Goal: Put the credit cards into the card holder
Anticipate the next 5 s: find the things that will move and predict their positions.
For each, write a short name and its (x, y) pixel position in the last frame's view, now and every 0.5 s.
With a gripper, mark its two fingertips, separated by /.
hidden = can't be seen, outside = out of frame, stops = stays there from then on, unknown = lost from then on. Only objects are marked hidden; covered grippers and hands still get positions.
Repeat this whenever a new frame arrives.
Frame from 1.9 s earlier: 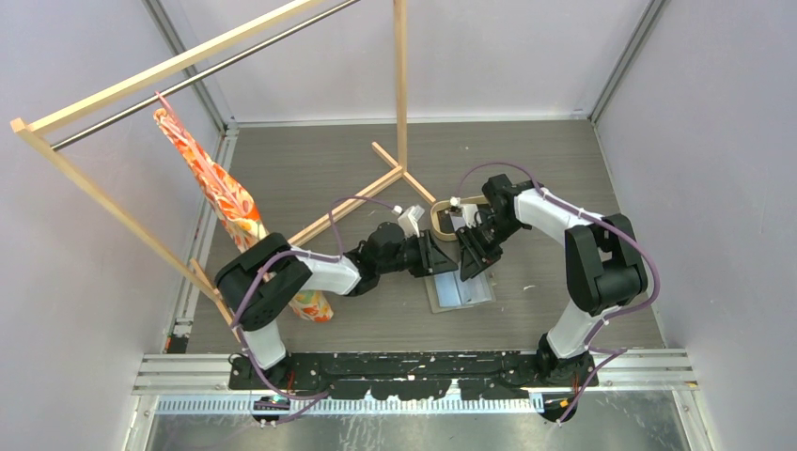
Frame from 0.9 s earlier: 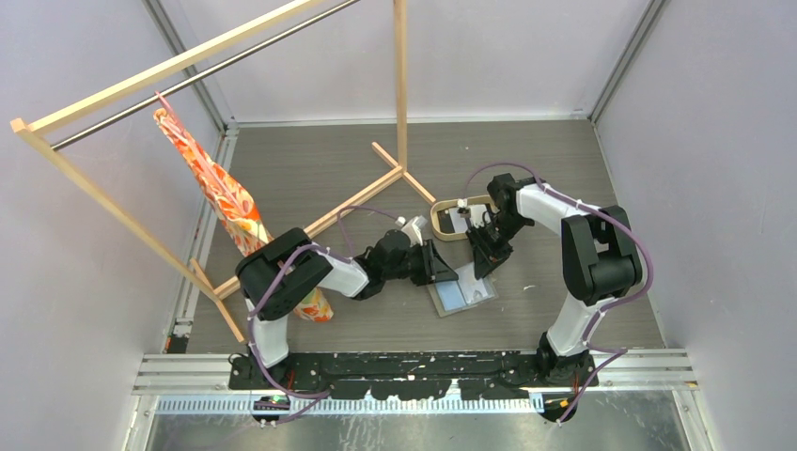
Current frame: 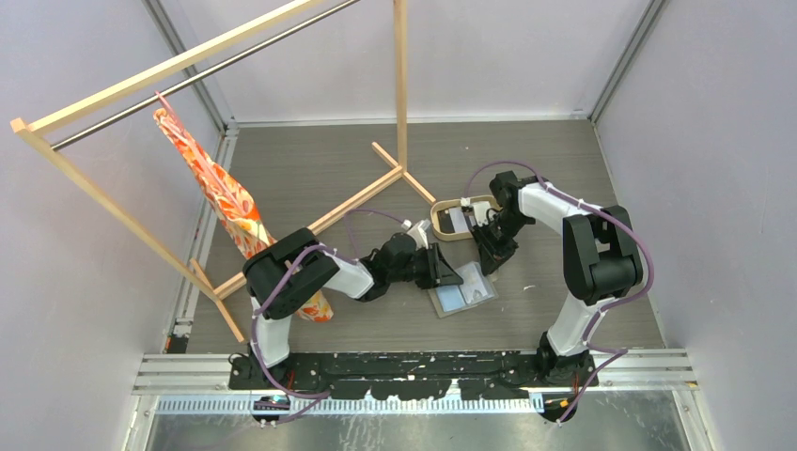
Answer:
robot's left gripper: (458, 283)/(463, 282) (462, 279)/(467, 278) (457, 278)/(462, 278) (450, 255)/(460, 258) (432, 199)/(454, 204) (447, 211)/(458, 209) (446, 217)/(459, 214) (448, 218)/(461, 215) (451, 218)/(462, 215) (455, 218)/(465, 215) (459, 213)/(465, 210)
robot's right gripper: (484, 273)/(488, 272) (477, 265)/(478, 264) (482, 277)/(483, 277) (478, 268)/(480, 267) (475, 222)/(489, 214) (469, 204)/(471, 205) (469, 205)/(471, 206) stops

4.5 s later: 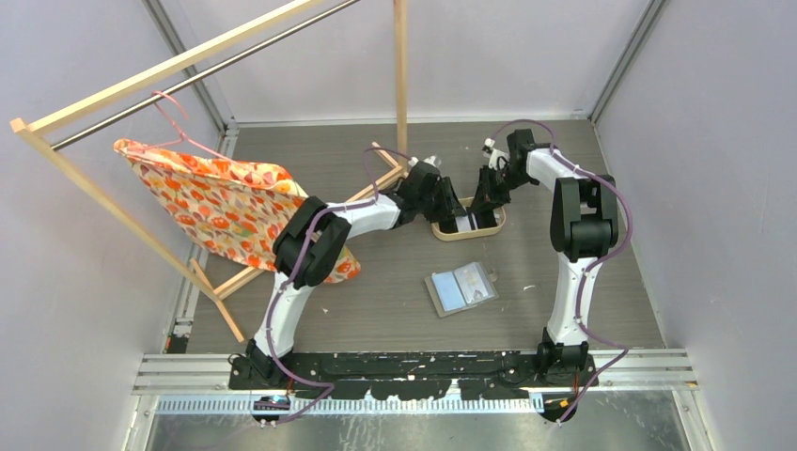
white card with black stripe: (464, 221) (464, 221) (464, 221) (464, 220) (463, 218) (462, 215) (464, 216) (462, 250) (459, 284) (458, 299) (456, 295)
robot's left gripper: (456, 217)/(465, 214) (460, 212)/(464, 210) (464, 208)/(466, 207) (467, 208)/(469, 207) (463, 214)/(463, 214) (462, 207)/(463, 207) (468, 208)/(469, 208) (464, 264)/(464, 265) (446, 295)/(446, 295) (455, 298)/(455, 298) (455, 283)/(455, 283)
robot's right gripper: (470, 212)/(472, 212) (470, 211)/(472, 212) (470, 212)/(471, 212) (469, 212)/(471, 212) (468, 211)/(470, 212) (475, 189)/(481, 189) (488, 193)/(492, 192) (491, 235)/(501, 222) (476, 256)/(484, 244) (479, 263)/(484, 258) (478, 275)/(479, 274)

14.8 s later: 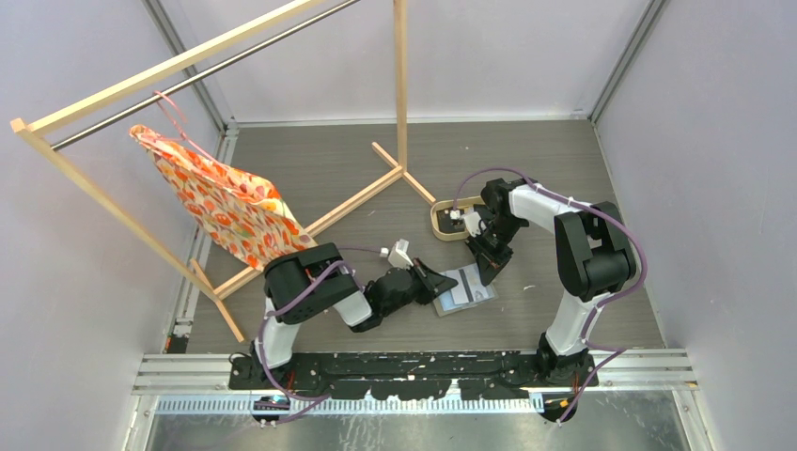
robot's right gripper: (483, 284)/(484, 283) (477, 280)/(478, 279) (468, 281)/(470, 280) (471, 285)/(472, 284) (472, 285)/(473, 284) (472, 285)/(473, 285) (472, 286)/(473, 285) (483, 273)/(484, 273) (496, 274)/(498, 273) (494, 280)/(495, 279) (494, 280)/(495, 280)

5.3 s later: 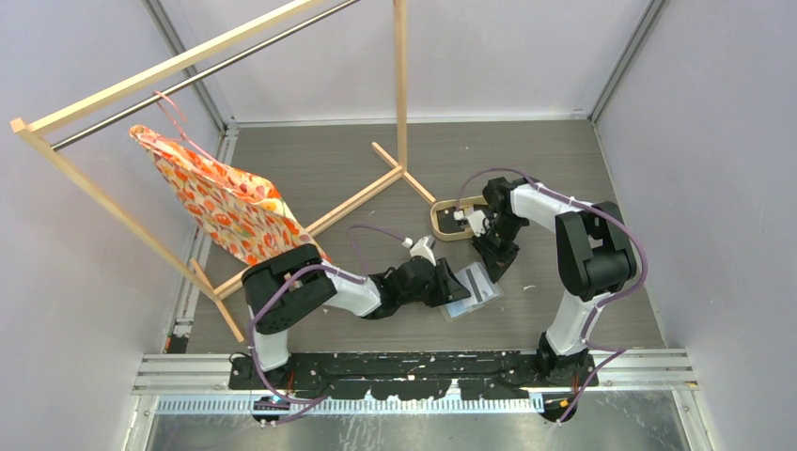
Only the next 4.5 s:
robot's left gripper: (461, 297)/(469, 294) (465, 295)/(473, 293) (466, 291)/(474, 289) (454, 285)/(463, 286) (429, 257)/(457, 269) (456, 293)/(469, 295) (459, 299)/(470, 297) (460, 294)/(467, 292) (466, 291)/(470, 290) (469, 288)/(473, 287)

